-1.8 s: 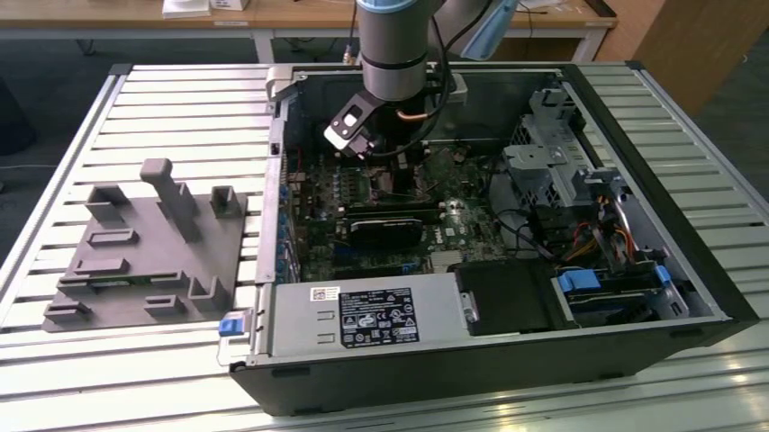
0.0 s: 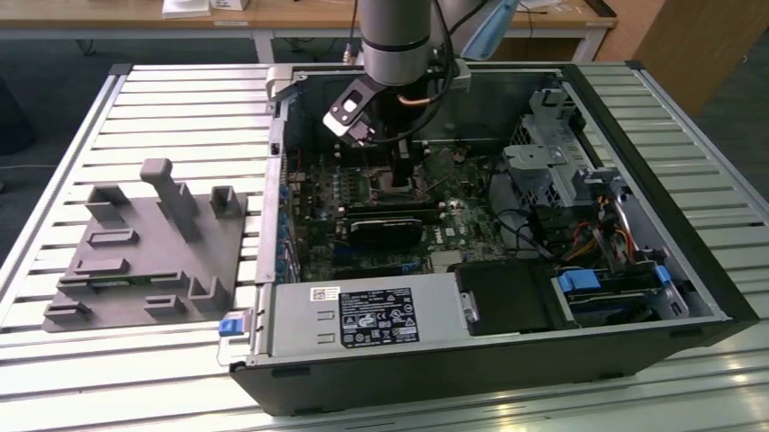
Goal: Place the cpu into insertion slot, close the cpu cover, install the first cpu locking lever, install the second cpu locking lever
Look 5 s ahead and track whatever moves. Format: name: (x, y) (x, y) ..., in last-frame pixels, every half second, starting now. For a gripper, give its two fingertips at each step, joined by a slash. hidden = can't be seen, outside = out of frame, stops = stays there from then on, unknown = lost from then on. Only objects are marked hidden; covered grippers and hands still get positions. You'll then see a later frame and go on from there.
gripper: (400, 193)/(396, 169) (398, 189)/(395, 174) (396, 183)/(395, 179) (395, 178)/(395, 178) (397, 178)/(397, 178) (402, 178)/(402, 178) (402, 178)/(402, 178) (403, 177)/(402, 177) (403, 175)/(403, 175) stops

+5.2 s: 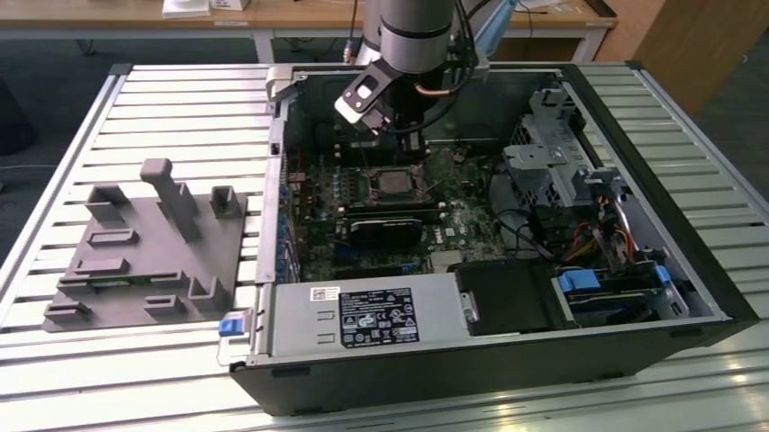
gripper: (404, 169)/(403, 168) (404, 165)/(404, 165) (404, 161)/(404, 161) (405, 157)/(405, 157) (405, 152)/(405, 152) (406, 150)/(406, 150) (406, 153)/(406, 153) (407, 154)/(407, 154) (407, 154)/(407, 154) (413, 154)/(413, 154) (424, 154)/(424, 154)

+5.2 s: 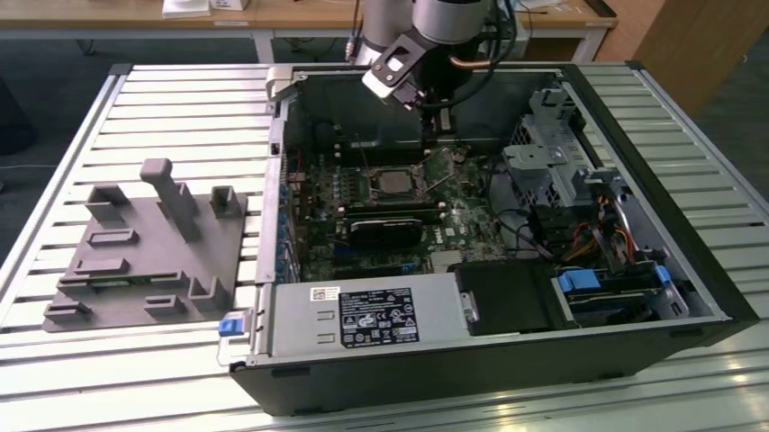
gripper: (427, 154)/(427, 154) (432, 155)/(432, 155) (438, 155)/(438, 155) (443, 156)/(443, 156) (445, 157)/(445, 157) (448, 157)/(448, 157) (450, 158)/(450, 157) (452, 159)/(451, 158) (453, 159)/(453, 159) stops

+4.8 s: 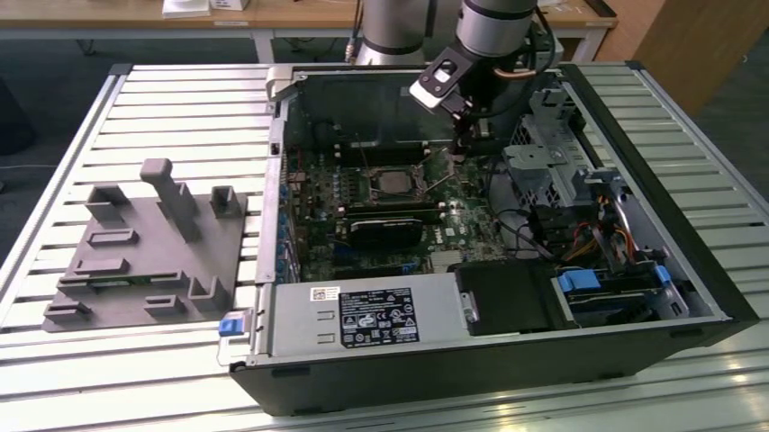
metal CPU socket cover: (437, 172) (437, 172) (437, 172) (437, 172) (437, 172) (437, 171) (435, 169) (431, 168) (427, 167) (423, 167) (419, 167)
gripper: (457, 158)/(457, 158) (459, 158)/(459, 158) (461, 159)/(460, 158) (461, 160)/(461, 159) (460, 162)/(460, 162) (459, 163)/(459, 162) (456, 163)/(456, 163) (450, 163)/(450, 163) (445, 164)/(445, 163) (439, 164)/(439, 164) (434, 165)/(434, 164)

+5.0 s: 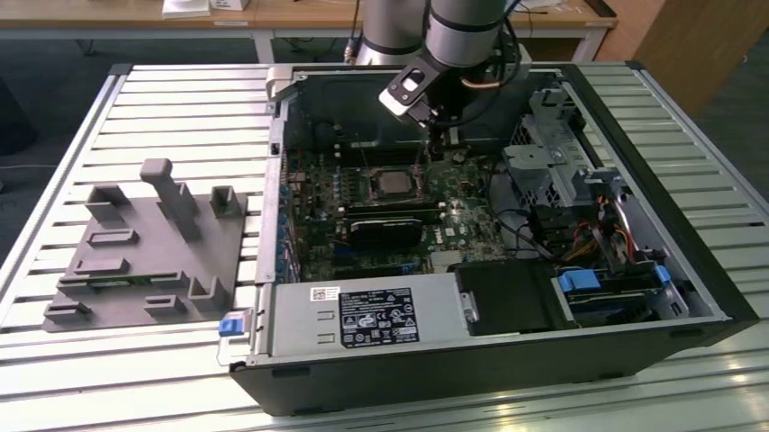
metal CPU socket cover: (419, 167) (416, 167) (395, 179) stops
gripper: (434, 165)/(434, 164) (429, 165)/(429, 165) (426, 166)/(425, 166) (423, 167)/(423, 167) (419, 169)/(419, 168) (414, 169)/(414, 169) (410, 169)/(410, 169) (404, 170)/(404, 170) (400, 170)/(400, 170) stops

